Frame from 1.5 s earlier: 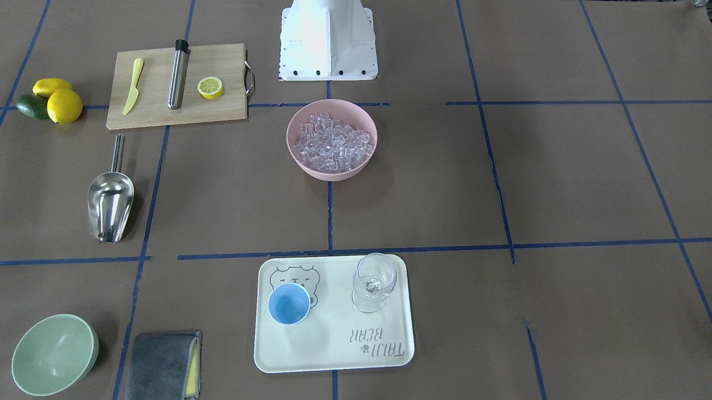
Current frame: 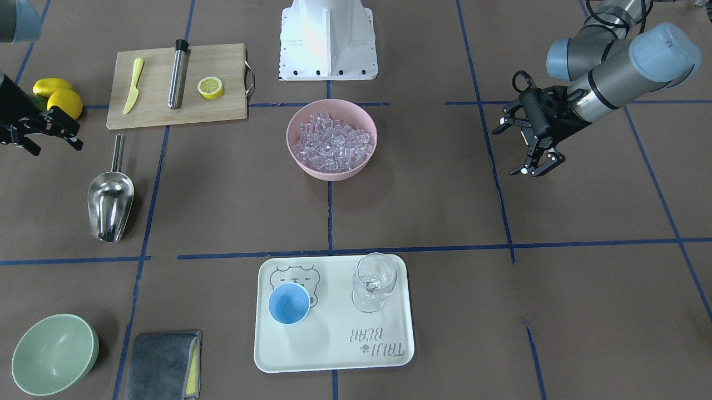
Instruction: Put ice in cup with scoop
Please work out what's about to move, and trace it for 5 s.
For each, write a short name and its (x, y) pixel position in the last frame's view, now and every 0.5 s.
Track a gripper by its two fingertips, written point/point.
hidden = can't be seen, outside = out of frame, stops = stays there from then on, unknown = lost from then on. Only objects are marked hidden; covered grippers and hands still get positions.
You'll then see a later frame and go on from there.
metal scoop: (111, 193) (111, 193) (111, 193) (111, 193) (113, 189) (116, 185) (132, 164) (148, 143) (172, 126) (219, 120) (260, 110)
robot's left gripper: (512, 173)/(495, 137) (500, 170)/(486, 134) (496, 171)/(482, 135) (494, 171)/(480, 134) (492, 172)/(478, 135) (477, 173)/(465, 136) (442, 169)/(434, 133) (419, 169)/(414, 133) (401, 166)/(398, 131) stops
robot's right gripper: (79, 149)/(39, 153) (125, 145)/(87, 147) (140, 147)/(102, 149) (138, 152)/(112, 154) (128, 157)/(119, 158) (122, 147)/(112, 149) (107, 134)/(96, 138) (113, 114)/(104, 120) (147, 95)/(138, 101) (191, 95)/(184, 101) (238, 85)/(231, 91)

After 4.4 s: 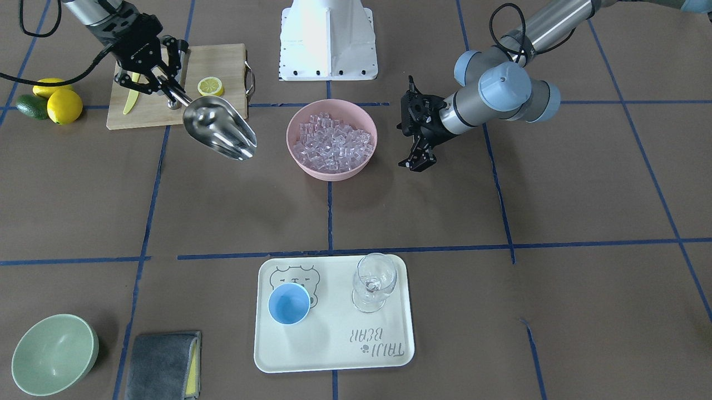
metal scoop: (212, 121) (254, 111) (292, 102) (288, 99) (287, 100) (288, 102) (289, 102) (293, 104) (298, 106) (303, 111) (311, 119)
robot's left gripper: (399, 167)/(397, 133) (400, 168)/(397, 134) (397, 166)/(395, 132) (395, 170)/(392, 136) (394, 170)/(390, 136) (389, 173)/(385, 140) (386, 174)/(383, 141) stops
robot's right gripper: (184, 95)/(177, 101) (231, 88)/(224, 94) (255, 68)/(248, 73) (248, 61)/(241, 67) (248, 62)/(242, 67) (247, 63)/(242, 68) (250, 62)/(245, 68) (254, 65)/(249, 71) (259, 68)/(254, 74) (264, 76)/(259, 82) (270, 87)/(266, 93)

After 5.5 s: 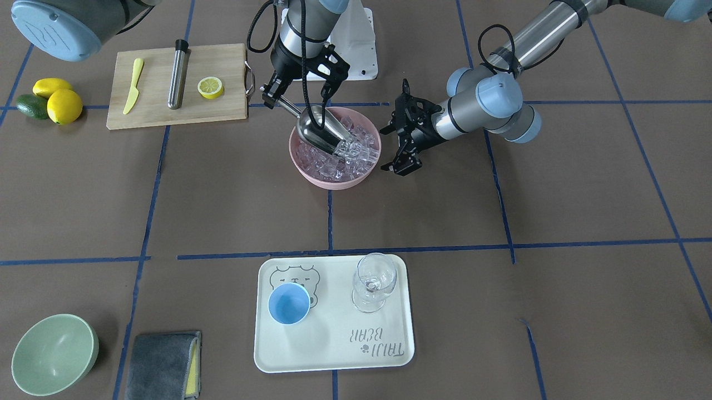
metal scoop: (318, 128) (317, 130) (317, 131) (318, 133) (316, 130) (309, 123) (295, 136) (272, 173) (249, 210) (254, 227) (259, 243)
portion of clear ice cubes: (349, 149) (351, 147) (350, 145) (347, 144) (338, 139) (317, 129) (295, 140) (271, 174) (247, 209) (251, 227) (256, 245)
robot's left gripper: (381, 171)/(379, 138) (380, 170)/(378, 137) (378, 168)/(376, 135) (374, 166)/(373, 133) (373, 165)/(372, 132) (374, 165)/(372, 132) (377, 167)/(376, 133) (384, 171)/(382, 137) (412, 172)/(406, 138) (438, 173)/(430, 139) (442, 174)/(433, 140)
robot's right gripper: (273, 100)/(268, 106) (268, 109)/(264, 115) (268, 114)/(264, 121) (273, 120)/(269, 126) (277, 122)/(273, 129) (275, 115)/(270, 121) (247, 109)/(241, 115) (218, 127)/(210, 133) (223, 163)/(213, 168) (235, 190)/(226, 194) (240, 201)/(230, 206)

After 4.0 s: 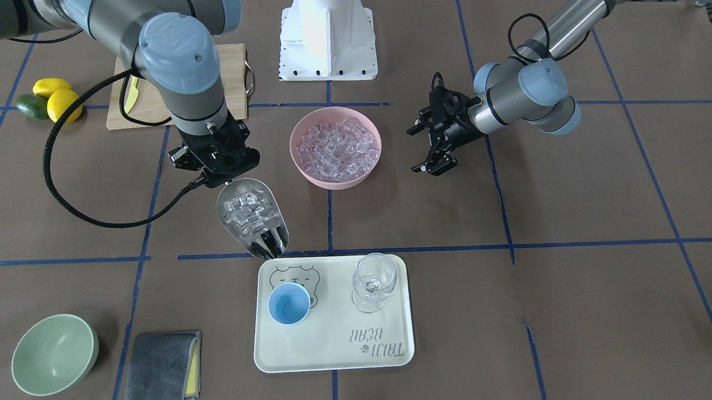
metal scoop: (248, 211) (254, 227) (259, 243) (261, 256) (249, 260) (243, 257) (235, 250) (225, 241) (170, 217) (136, 204) (117, 196)
portion of clear ice cubes: (247, 210) (251, 228) (256, 245) (258, 261) (255, 272) (276, 290) (286, 300) (292, 307) stops
robot's left gripper: (412, 172)/(407, 138) (438, 173)/(430, 139) (442, 174)/(433, 140) (442, 175)/(433, 141) (442, 175)/(433, 141) (442, 175)/(433, 141) (442, 175)/(433, 141) (442, 175)/(433, 141) (439, 173)/(431, 139) stops
robot's right gripper: (223, 163)/(213, 168) (236, 190)/(226, 195) (239, 201)/(229, 206) (215, 189)/(204, 195) (203, 188)/(192, 194) (194, 189)/(184, 197) (180, 188)/(170, 197) (177, 181)/(167, 189) (157, 161)/(145, 164) (143, 147)/(133, 147) (126, 147)/(116, 145)

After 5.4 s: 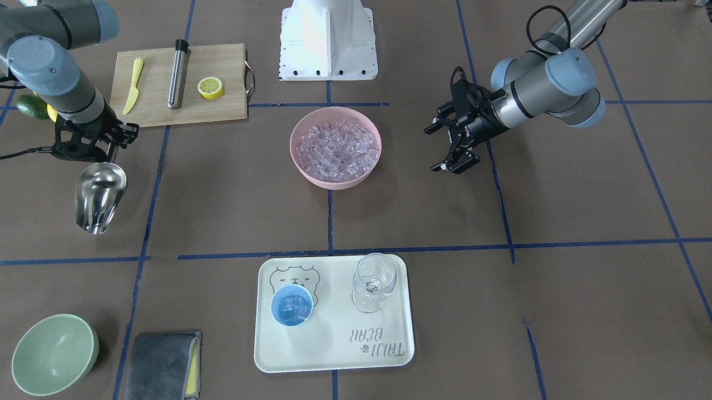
robot's left gripper: (432, 171)/(425, 137) (432, 171)/(425, 137) (431, 171)/(424, 137) (432, 170)/(425, 136) (436, 171)/(429, 137) (465, 182)/(452, 148) (549, 202)/(524, 169) (657, 212)/(613, 191) outside outside outside
robot's right gripper: (125, 145)/(115, 145) (129, 142)/(120, 141) (130, 143)/(121, 143) (135, 143)/(117, 142) (143, 141)/(106, 139) (124, 131)/(82, 129) (61, 144)/(18, 137) (19, 154)/outside (5, 161)/outside outside outside

